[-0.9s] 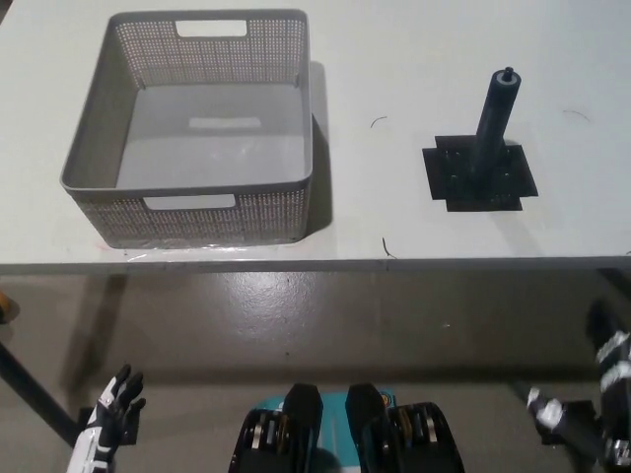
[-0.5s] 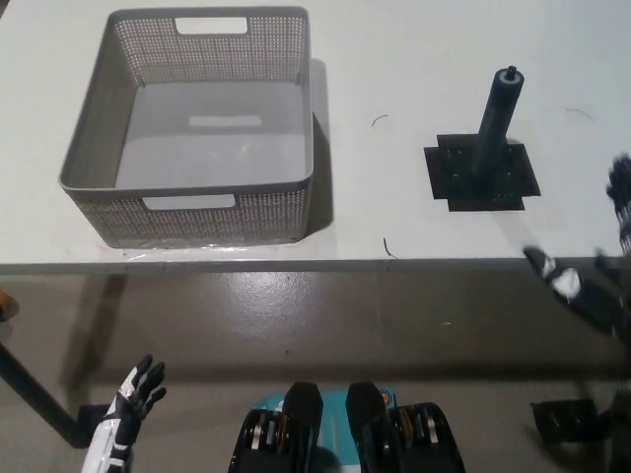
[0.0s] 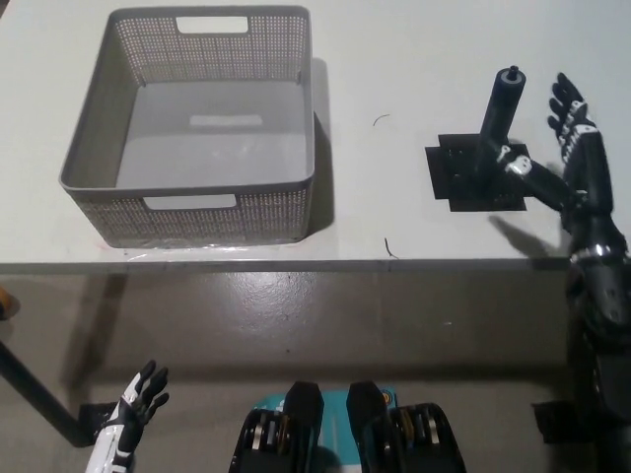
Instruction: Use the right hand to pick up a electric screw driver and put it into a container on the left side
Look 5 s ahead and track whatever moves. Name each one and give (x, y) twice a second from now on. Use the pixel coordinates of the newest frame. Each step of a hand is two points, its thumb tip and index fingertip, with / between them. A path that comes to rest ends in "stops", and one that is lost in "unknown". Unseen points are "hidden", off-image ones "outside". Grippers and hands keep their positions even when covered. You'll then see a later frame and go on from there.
black electric screwdriver: (497, 123) (497, 123) (497, 123) (491, 122) (487, 95) (468, 23) (330, 1) (233, 49) (229, 97) (225, 145) (226, 146)
left robot hand: (165, 378)/(153, 361) (167, 379)/(156, 361) (169, 381)/(159, 362) (173, 383)/(162, 365) (176, 388)/(165, 369) (178, 396)/(168, 377) (183, 409)/(176, 389) (202, 432)/(199, 418) (220, 454)/(219, 440) (231, 468)/(233, 453) (234, 469)/(236, 453)
right robot hand: (487, 141)/(560, 73) (480, 121)/(535, 89) (459, 118)/(521, 100) (458, 117)/(507, 102) (462, 101)/(501, 73) (431, 25)/(480, 11) (307, 0)/(347, 0) (204, 42)/(246, 5) (202, 92)/(233, 55) (189, 115)/(223, 64) (194, 124)/(236, 54)

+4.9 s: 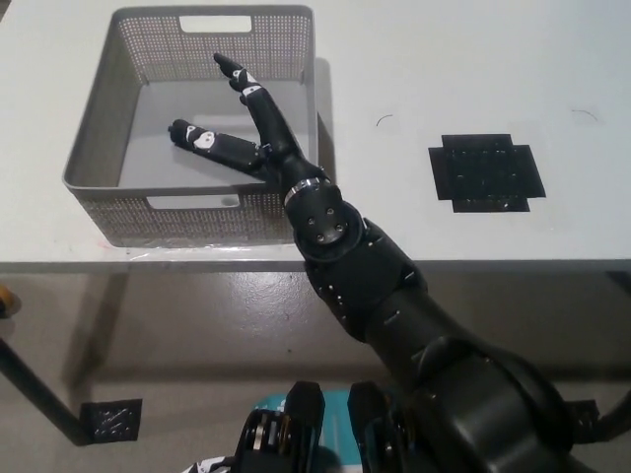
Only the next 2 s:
black electric screwdriver: (222, 151) (242, 128) (253, 116) stops
left robot hand: (235, 471)/(238, 457) (229, 457)/(228, 437) (214, 429)/(211, 407) (189, 382)/(185, 362) (178, 354)/(173, 334)
right robot hand: (175, 122)/(215, 54) (269, 133)/(320, 55) (405, 219)/(467, 142) (525, 350)/(590, 285) (524, 369)/(583, 307)

